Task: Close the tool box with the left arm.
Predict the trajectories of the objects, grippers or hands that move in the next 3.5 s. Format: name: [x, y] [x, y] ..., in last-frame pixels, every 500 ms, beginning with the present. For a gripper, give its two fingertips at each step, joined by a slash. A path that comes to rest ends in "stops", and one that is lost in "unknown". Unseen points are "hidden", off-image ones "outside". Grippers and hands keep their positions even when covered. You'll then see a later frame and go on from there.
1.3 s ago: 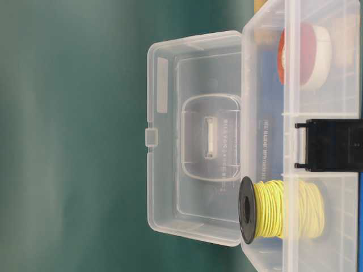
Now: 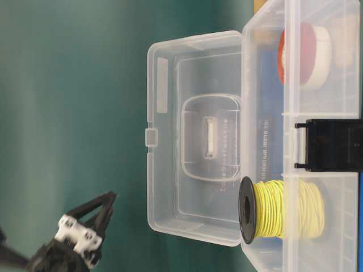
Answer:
translucent plastic tool box lid: [195, 138] [195, 138] [195, 138] [187, 138] [183, 139] [200, 138] [245, 138] [245, 138]
black robot gripper: [114, 193]/[116, 196] [149, 158]/[151, 161] [164, 158]/[167, 161] [140, 155]/[143, 159] [140, 179]/[144, 184] [140, 209]/[145, 217] outside outside

